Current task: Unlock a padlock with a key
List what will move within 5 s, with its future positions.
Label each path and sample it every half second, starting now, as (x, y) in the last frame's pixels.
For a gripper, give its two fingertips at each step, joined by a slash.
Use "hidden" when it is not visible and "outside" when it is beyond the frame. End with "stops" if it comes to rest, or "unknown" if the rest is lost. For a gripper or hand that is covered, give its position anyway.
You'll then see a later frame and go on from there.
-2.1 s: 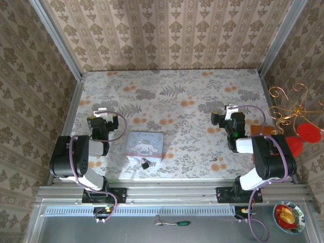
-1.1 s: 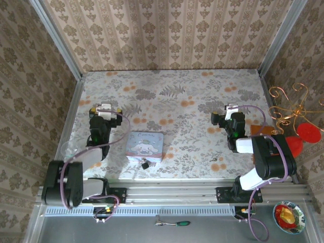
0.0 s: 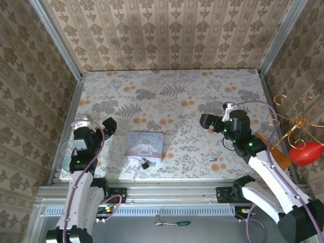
small metal key: (214, 160) (214, 160) (214, 160) (214, 160) (214, 160) (214, 160) hidden hidden hidden (183, 130) (181, 131)
robot's left gripper: (98, 127)/(111, 118) (110, 122)/(124, 116) (110, 125)/(124, 119) (110, 127)/(125, 121) (111, 127)/(125, 121) (111, 127)/(126, 122) (117, 127)/(132, 123) (159, 127)/(170, 137) (178, 133)/(184, 146) (184, 131)/(185, 137) (183, 131)/(184, 134)
robot's right gripper: (203, 114)/(220, 117) (181, 122)/(199, 119) (172, 146)/(189, 139) (199, 156)/(212, 153) (211, 157)/(219, 156) (213, 158)/(216, 158) (209, 151)/(209, 151) (195, 132)/(196, 132) (187, 126)/(188, 126) (184, 126)/(184, 126) (183, 124)/(183, 124)

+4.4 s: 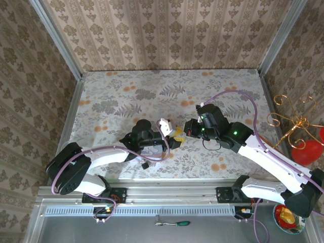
small metal key: (183, 130) (182, 131) (180, 130) (174, 126) (174, 128) (176, 130) (176, 130) (173, 127) (169, 122) (165, 117) (163, 114)
robot's left gripper: (184, 133)/(186, 140) (183, 130)/(184, 134) (183, 132)/(183, 133) (172, 122)/(173, 122) (174, 126)/(174, 126) (176, 129)/(176, 129) (176, 130)/(176, 130) (175, 130)/(175, 130) (172, 125)/(174, 129) (140, 99)/(148, 101) (159, 110)/(163, 108)
robot's right gripper: (184, 127)/(184, 127) (183, 124)/(183, 124) (182, 124)/(182, 124) (181, 120)/(188, 125) (176, 122)/(180, 127) (176, 125)/(179, 128) (176, 126)/(178, 129) (174, 127)/(176, 130) (176, 126)/(176, 127) (172, 115)/(172, 115) (163, 114)/(163, 114)

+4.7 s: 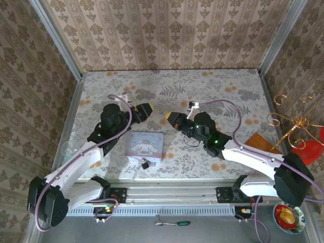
small metal key: (164, 114) (163, 114) (162, 114) (162, 114) (161, 113) (161, 113) (162, 115) (166, 120) (173, 122) (179, 123) (184, 124)
blue cartoon tin box: (145, 146) (145, 146) (145, 146) (145, 146) (145, 146) (145, 146) (145, 146) (145, 146) (145, 146) (145, 145) (151, 134)
robot's left gripper: (147, 106)/(153, 104) (161, 110)/(164, 108) (163, 108)/(163, 108) (161, 107)/(162, 107) (163, 106)/(164, 106) (164, 106)/(164, 106) (164, 108)/(164, 107) (142, 119)/(150, 115) (133, 151)/(146, 152) (137, 160)/(150, 161) (145, 152)/(157, 153)
robot's right gripper: (166, 114)/(167, 114) (163, 112)/(164, 113) (163, 113)/(163, 114) (163, 112)/(168, 115) (160, 114)/(163, 115) (161, 114)/(162, 114) (163, 115)/(163, 115) (168, 120)/(168, 120) (174, 126)/(175, 126) (180, 123)/(180, 123) (185, 122)/(185, 122)

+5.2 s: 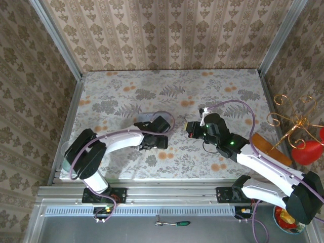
small metal key: (185, 125) (181, 123) (178, 124) (174, 124) (174, 128) (175, 131) (173, 133) (170, 134) stops
blue cartoon tin box: (154, 127) (158, 118) (159, 117) (160, 116) (160, 116) (160, 116) (162, 116) stops
robot's left gripper: (154, 143)/(165, 144) (158, 135)/(169, 135) (156, 135)/(164, 134) (161, 130)/(167, 130) (162, 130)/(166, 130) (163, 129)/(165, 129) (164, 127)/(164, 127) stops
robot's right gripper: (186, 124)/(187, 124) (183, 123)/(183, 123) (172, 121)/(173, 121) (173, 124)/(174, 124) (174, 130)/(174, 130) (177, 132)/(178, 133) (172, 138)/(172, 138) (171, 137)/(172, 137) (170, 137)/(170, 137) (169, 136)/(169, 136) (170, 134)/(170, 134)

